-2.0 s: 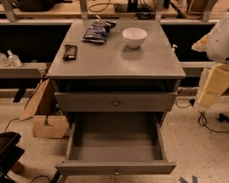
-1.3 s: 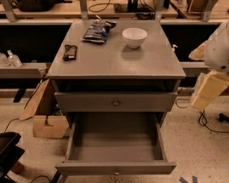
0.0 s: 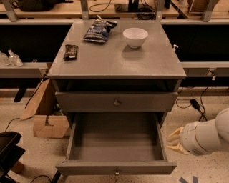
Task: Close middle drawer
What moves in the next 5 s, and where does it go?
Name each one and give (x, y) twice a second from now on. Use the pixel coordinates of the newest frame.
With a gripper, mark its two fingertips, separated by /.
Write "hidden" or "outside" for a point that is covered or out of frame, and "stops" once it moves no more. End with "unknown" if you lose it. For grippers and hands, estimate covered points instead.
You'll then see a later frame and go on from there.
gray drawer with round knob: (116, 144) (116, 144) (116, 144) (116, 144) (116, 144) (116, 144) (116, 144) (116, 142) (116, 138) (116, 135) (116, 132)
robot gripper with yellow fingers: (168, 139)/(167, 146) (168, 136)/(167, 142) (164, 147)/(164, 152) (160, 166)/(160, 169) (151, 177)/(151, 180) (143, 180)/(143, 182) (138, 177)/(137, 180) (137, 174)/(137, 176) (136, 169)/(135, 172) (134, 164)/(133, 167) (133, 160)/(133, 163)

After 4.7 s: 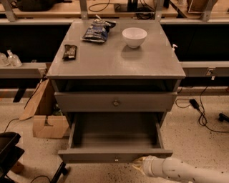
gray drawer with round knob: (116, 133) (116, 131) (116, 128) (116, 126) (116, 123) (116, 117) (116, 113) (116, 110) stops
robot gripper with yellow fingers: (133, 162)/(133, 165) (133, 159)/(133, 162) (133, 156)/(132, 158) (133, 152)/(132, 154) (133, 148)/(133, 150) (133, 144)/(133, 146) (133, 138)/(133, 140) (133, 132)/(133, 135) (133, 133)/(133, 135) (132, 133)/(132, 135) (133, 130)/(130, 142)

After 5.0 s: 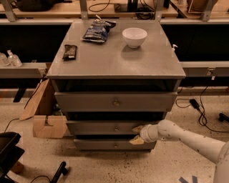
robot gripper with yellow fingers: (133, 130)/(130, 142) (133, 129)/(130, 143) (132, 131)/(130, 139) (131, 133)/(130, 137) (131, 135)/(130, 137) (134, 138)/(134, 141) (143, 145)/(143, 148) (158, 147)/(157, 150) (167, 143)/(167, 146) (172, 138)/(170, 146) (176, 131)/(168, 154)

